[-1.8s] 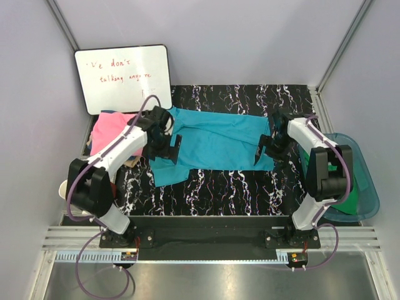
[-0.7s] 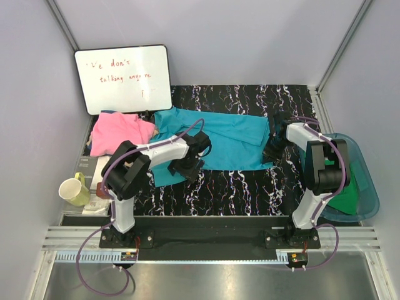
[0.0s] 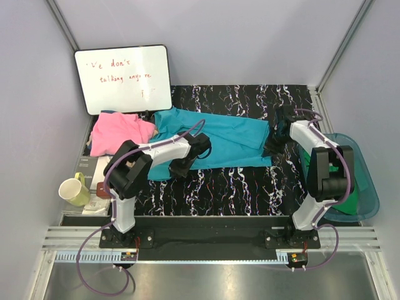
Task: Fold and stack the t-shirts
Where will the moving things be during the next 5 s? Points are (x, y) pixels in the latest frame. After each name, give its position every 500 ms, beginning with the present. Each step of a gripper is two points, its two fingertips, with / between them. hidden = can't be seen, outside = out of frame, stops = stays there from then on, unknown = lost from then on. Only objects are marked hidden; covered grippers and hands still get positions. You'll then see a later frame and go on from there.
teal t-shirt: (209, 142) (208, 136) (210, 133) (210, 132) (211, 132) (210, 133) (210, 133) (217, 143) (220, 151) (228, 148) (229, 147)
robot's left gripper: (172, 176)/(172, 176) (167, 142)/(167, 142) (166, 130)/(166, 131) (168, 125)/(169, 125) (162, 109)/(177, 119) (160, 109)/(180, 115) (179, 133)/(199, 135) (176, 140)/(195, 138) (178, 146)/(197, 145) (195, 128)/(212, 124) (222, 138)/(222, 138)
robot's right gripper: (263, 156)/(263, 156) (263, 143)/(263, 143) (259, 137)/(259, 137) (249, 123)/(265, 130) (244, 127)/(259, 134) (242, 117)/(242, 117) (245, 126)/(245, 126) (257, 143)/(257, 143) (237, 163)/(237, 163) (239, 152)/(239, 152) (253, 128)/(253, 128)

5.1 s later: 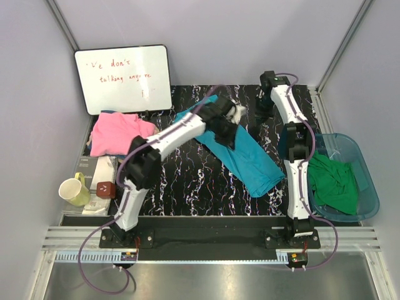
teal t-shirt: (229, 147) (229, 147) (218, 153) (199, 164) (199, 165) (198, 166) (198, 165) (203, 159) stops
robot's left gripper: (234, 149)/(234, 149) (240, 175)/(240, 175) (213, 181)/(213, 181) (176, 191)/(176, 191) (167, 142)/(189, 144) (167, 135)/(187, 132) (171, 137)/(190, 134) (169, 137)/(189, 135) (161, 161)/(181, 160) stops
robot's right gripper: (256, 126)/(256, 126) (261, 113)/(274, 118) (261, 111)/(275, 118) (246, 112)/(260, 118) (214, 119)/(227, 122) (215, 119)/(224, 121) (222, 120)/(222, 120) (228, 109)/(239, 112) (216, 124)/(227, 127) (198, 115)/(212, 115) (193, 110)/(207, 110)

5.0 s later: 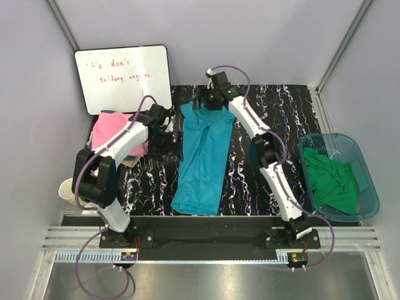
robot's right gripper: (193, 109)/(207, 109) (197, 111)/(200, 111) (198, 112)/(199, 112) (194, 113)/(204, 114) (195, 109)/(201, 109) (197, 108)/(198, 108) (193, 102)/(205, 103) (191, 95)/(202, 96) (191, 101)/(199, 102) (192, 106)/(198, 107) (196, 111)/(196, 111)

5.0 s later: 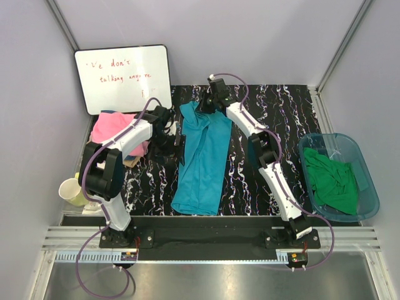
robot's left gripper: (165, 165)/(184, 164) (165, 165)/(184, 164) (166, 163)/(185, 162) (168, 156)/(187, 156) (172, 149)/(190, 149) (164, 146)/(183, 144) (162, 145)/(181, 143) (163, 145)/(181, 143) (163, 147)/(182, 145) (163, 149)/(182, 146) (163, 151)/(182, 149)
robot's right gripper: (196, 111)/(196, 111) (197, 113)/(197, 113) (197, 105)/(198, 105) (192, 111)/(207, 111) (195, 111)/(211, 112) (194, 103)/(205, 104) (200, 119)/(207, 119) (205, 121)/(205, 121) (204, 119)/(204, 119) (202, 109)/(204, 109) (195, 106)/(205, 106)

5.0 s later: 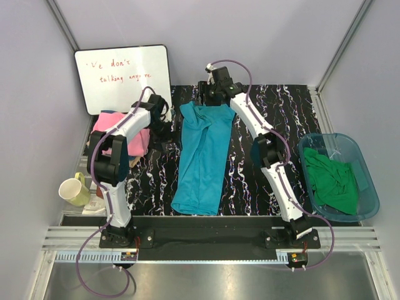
robot's left gripper: (163, 151)/(182, 149) (163, 152)/(181, 149) (163, 152)/(181, 150) (163, 153)/(181, 150) (162, 153)/(181, 151) (162, 152)/(181, 150) (162, 152)/(181, 150) (163, 152)/(181, 150) (180, 157)/(198, 163) (167, 184)/(186, 187) (169, 193)/(189, 192)
robot's right gripper: (195, 105)/(205, 105) (194, 114)/(202, 114) (193, 115)/(200, 116) (194, 117)/(201, 117) (200, 114)/(207, 115) (203, 116)/(203, 116) (203, 115)/(203, 115) (205, 104)/(206, 104) (218, 115)/(231, 118) (220, 161)/(234, 169) (212, 153)/(224, 163)

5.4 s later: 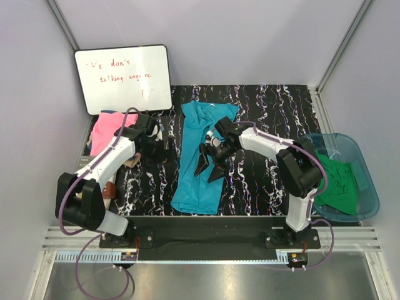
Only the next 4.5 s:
robot's left gripper: (160, 172)/(180, 166) (153, 169)/(171, 161) (150, 168)/(167, 160) (150, 175)/(167, 167) (151, 176)/(167, 168) (161, 168)/(179, 164) (177, 155)/(195, 151) (184, 128)/(202, 123) (180, 135)/(198, 132) (165, 130)/(184, 126)
robot's right gripper: (195, 176)/(208, 182) (190, 203)/(200, 204) (188, 198)/(188, 198) (191, 189)/(191, 189) (202, 211)/(215, 209) (204, 166)/(224, 166) (216, 145)/(234, 146) (211, 108)/(226, 112) (204, 118)/(216, 124) (197, 125)/(207, 131)

